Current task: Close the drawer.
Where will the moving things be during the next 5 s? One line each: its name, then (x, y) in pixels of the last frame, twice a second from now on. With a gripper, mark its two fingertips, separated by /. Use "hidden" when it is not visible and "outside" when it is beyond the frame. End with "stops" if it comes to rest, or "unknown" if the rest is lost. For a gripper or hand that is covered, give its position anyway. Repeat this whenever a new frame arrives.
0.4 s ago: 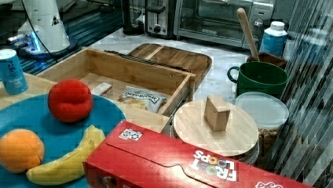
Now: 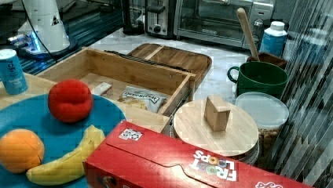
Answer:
wooden drawer with black handle: (119, 89) (119, 89) (119, 89) (119, 89) (119, 89) (118, 89) (117, 90) (116, 91) (110, 97) (103, 104) (93, 115)
black robot gripper: outside outside outside (166, 20)/(169, 19) (168, 29)/(170, 28) (167, 40)/(170, 39) (160, 52)/(163, 51) (153, 63)/(155, 62) (149, 70)/(152, 69) (144, 77)/(147, 76) (131, 88)/(134, 87)

